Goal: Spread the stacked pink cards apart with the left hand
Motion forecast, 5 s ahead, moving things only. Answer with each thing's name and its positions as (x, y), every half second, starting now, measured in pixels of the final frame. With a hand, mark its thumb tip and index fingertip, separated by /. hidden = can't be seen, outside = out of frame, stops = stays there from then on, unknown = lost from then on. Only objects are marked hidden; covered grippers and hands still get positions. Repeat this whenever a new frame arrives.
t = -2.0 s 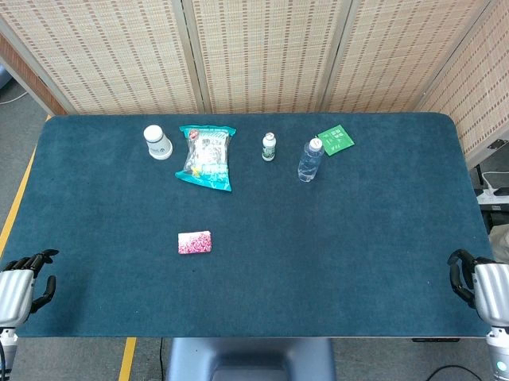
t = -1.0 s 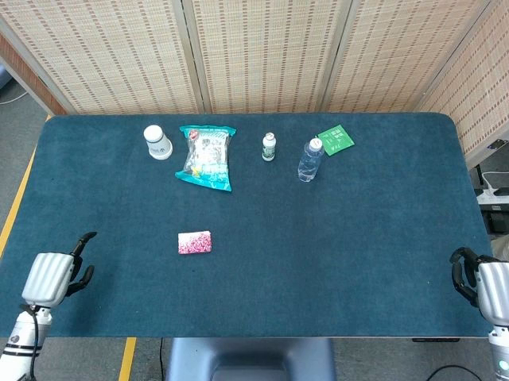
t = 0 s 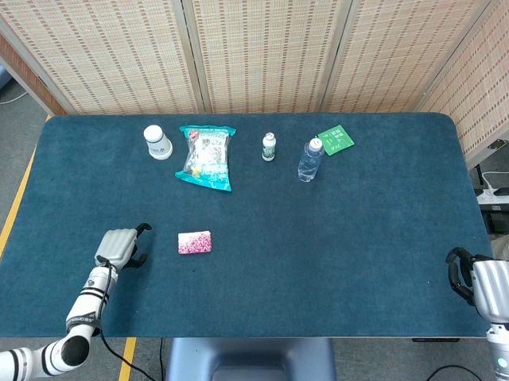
pink patterned card: (195, 242) (195, 242) (195, 242) (195, 242) (195, 242) (195, 242) (192, 242) (178, 241) (153, 244) (138, 245) (138, 245)
left robot hand: (146, 255)/(151, 229) (167, 256)/(165, 228) (183, 258)/(180, 230) (191, 259)/(187, 231) (197, 255)/(192, 230) (197, 255)/(193, 231) (192, 254)/(188, 232) (178, 253)/(174, 231) (153, 256)/(149, 232) (137, 257)/(137, 234) (145, 260)/(143, 228)

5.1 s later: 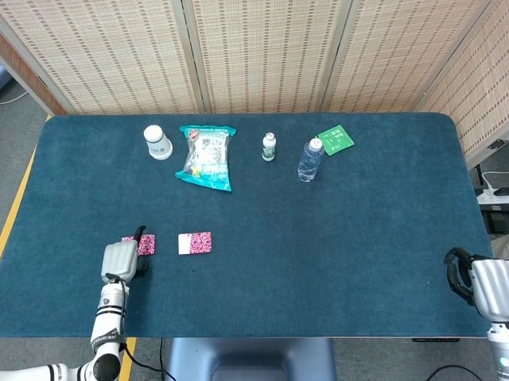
pink patterned card: (195, 243) (195, 243) (195, 243) (195, 243) (195, 243) (195, 244) (195, 241) (195, 243) (191, 244) (168, 254) (141, 268)
left robot hand: (147, 260)/(145, 227) (185, 264)/(184, 231) (192, 259)/(190, 229) (194, 256)/(192, 230) (195, 255)/(193, 231) (196, 255)/(194, 232) (196, 255)/(194, 228) (196, 256)/(194, 230) (192, 257)/(190, 231) (167, 267)/(166, 241) (140, 281)/(139, 256)

